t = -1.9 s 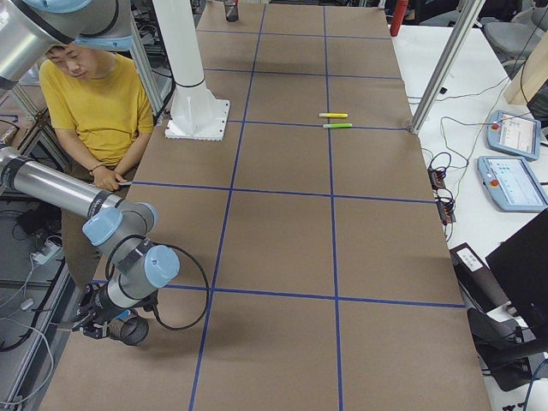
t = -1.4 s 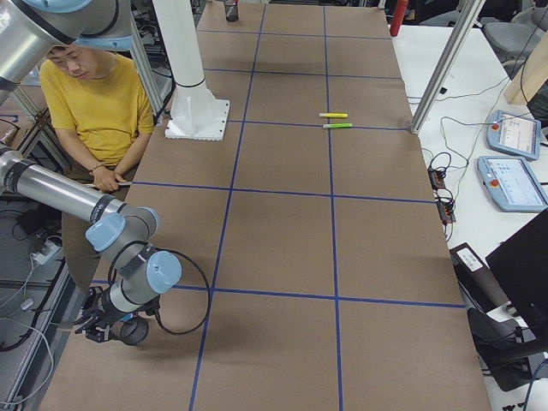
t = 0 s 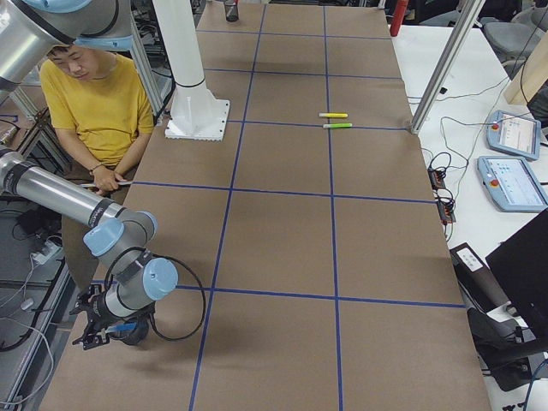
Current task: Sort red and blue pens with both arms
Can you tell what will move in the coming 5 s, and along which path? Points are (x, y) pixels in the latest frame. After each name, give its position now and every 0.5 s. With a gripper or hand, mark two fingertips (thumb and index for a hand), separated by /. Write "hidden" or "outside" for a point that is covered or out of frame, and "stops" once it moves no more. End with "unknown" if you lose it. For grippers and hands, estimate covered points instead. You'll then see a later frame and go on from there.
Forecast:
green-handled reacher tool: (89, 185) hidden hidden (53, 170) hidden hidden hidden (65, 229) stops
black robot gripper: (71, 313)/(74, 343) (106, 302)/(118, 336) (143, 292)/(162, 328) (207, 271)/(226, 302) (277, 232)/(297, 258) (284, 247)/(299, 264) (284, 270)/(292, 277) (283, 293)/(284, 289) (280, 296)/(280, 291) (276, 297)/(277, 292) (273, 297)/(274, 292)
human hand on the left: (122, 179)/(116, 188) (120, 179)/(116, 186) (118, 178)/(115, 184) (108, 178)/(104, 184) outside outside outside outside outside outside (78, 89)/(76, 81)
human hand on the right: (95, 182)/(98, 193) outside outside (93, 177)/(89, 183) outside outside outside (84, 174)/(83, 182) stops

